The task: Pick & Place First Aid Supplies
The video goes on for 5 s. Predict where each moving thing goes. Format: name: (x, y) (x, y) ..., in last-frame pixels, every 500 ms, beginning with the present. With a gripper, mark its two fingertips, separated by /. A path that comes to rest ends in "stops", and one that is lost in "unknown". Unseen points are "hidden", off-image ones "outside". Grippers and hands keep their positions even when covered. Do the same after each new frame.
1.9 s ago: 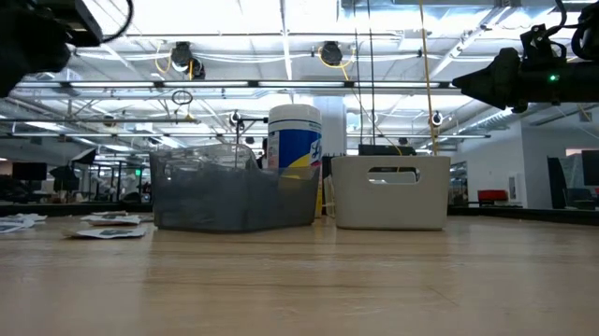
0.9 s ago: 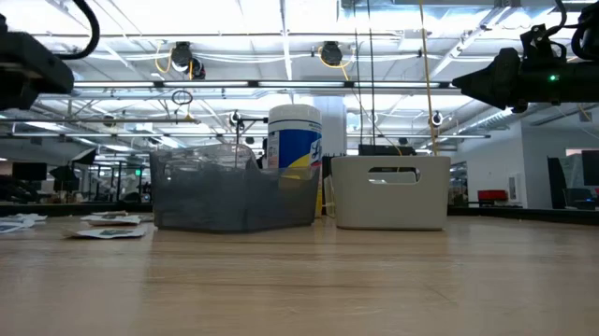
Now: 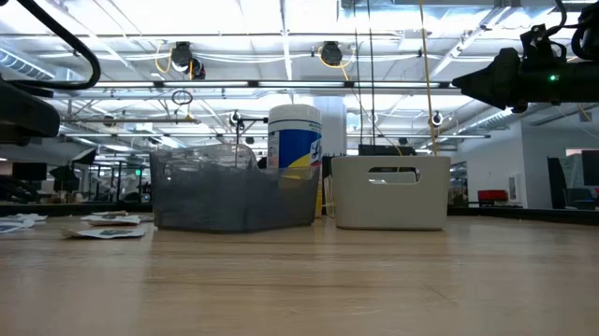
white first aid packet: hidden hidden hidden hidden hidden (104, 136) (168, 153) (208, 154) (223, 152) hidden hidden
robot's left gripper: outside outside outside outside outside (104, 132)/(104, 132) (167, 144)/(167, 144) (210, 149)/(210, 149) (222, 149)/(222, 149) (227, 174)/(227, 174) (221, 192)/(224, 191)

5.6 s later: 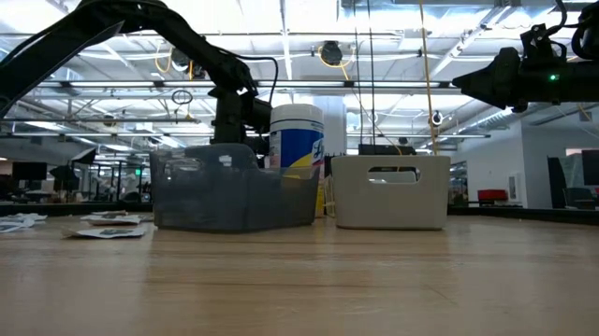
robot's left gripper: (212, 192)/(235, 190) (205, 175)/(229, 171) (202, 152)/(228, 148) (160, 143)/(189, 139) (79, 138)/(114, 137) outside outside outside outside outside outside

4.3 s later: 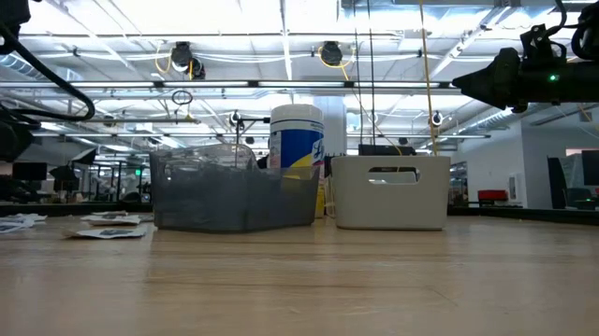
white first aid packet: hidden hidden hidden hidden hidden (51, 82) (114, 100) (203, 130) (217, 155) hidden hidden
robot's left gripper: outside outside outside outside outside (37, 87)/(37, 87) (157, 127)/(157, 127) (213, 139)/(213, 139) (223, 173)/(223, 173) (225, 190)/(227, 189) (220, 190)/(237, 187)

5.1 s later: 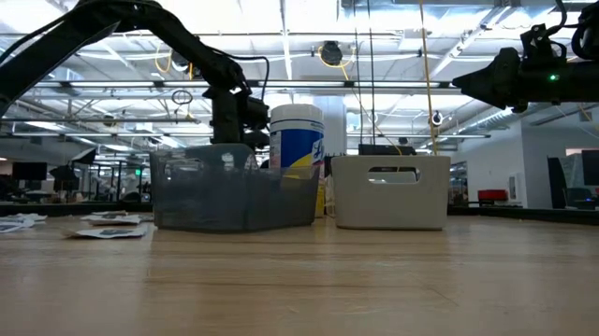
robot's left gripper: (220, 189)/(239, 185) (218, 159)/(240, 153) (177, 146)/(202, 137) (105, 135)/(128, 122) (50, 134)/(49, 115) (82, 147)/(75, 132) (114, 148)/(108, 135) (98, 210)/(85, 215) (103, 231)/(87, 236) (86, 232)/(85, 232) (92, 204)/(92, 204)

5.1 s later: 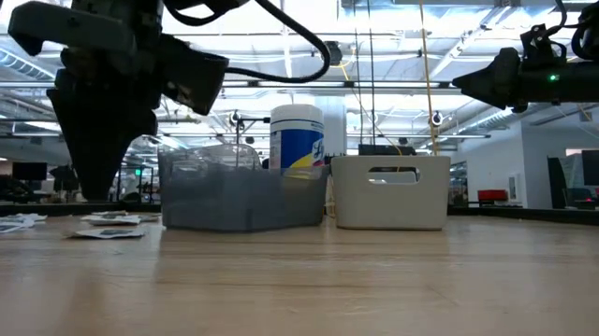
white first aid packet: (105, 233) (105, 233) (105, 233) (100, 233) (88, 189) (95, 125) (162, 101) (230, 135) (262, 184) (254, 214) (251, 217)
robot's left gripper: (94, 198)/(93, 198) (71, 212)/(54, 215) (88, 224)/(52, 236) (96, 239)/(58, 247) (68, 223)/(66, 223) (39, 108)/(38, 107) (151, 105)/(151, 104) (237, 119)/(237, 118) (257, 187)/(257, 187) (256, 197)/(255, 197) (255, 160)/(268, 154)

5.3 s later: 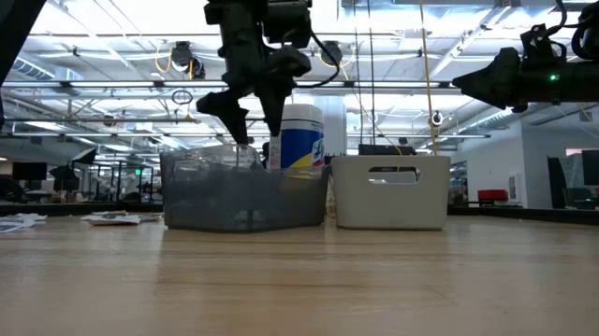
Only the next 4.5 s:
robot's left gripper: (246, 149)/(276, 136) (148, 134)/(172, 116) outside outside outside outside outside outside outside outside

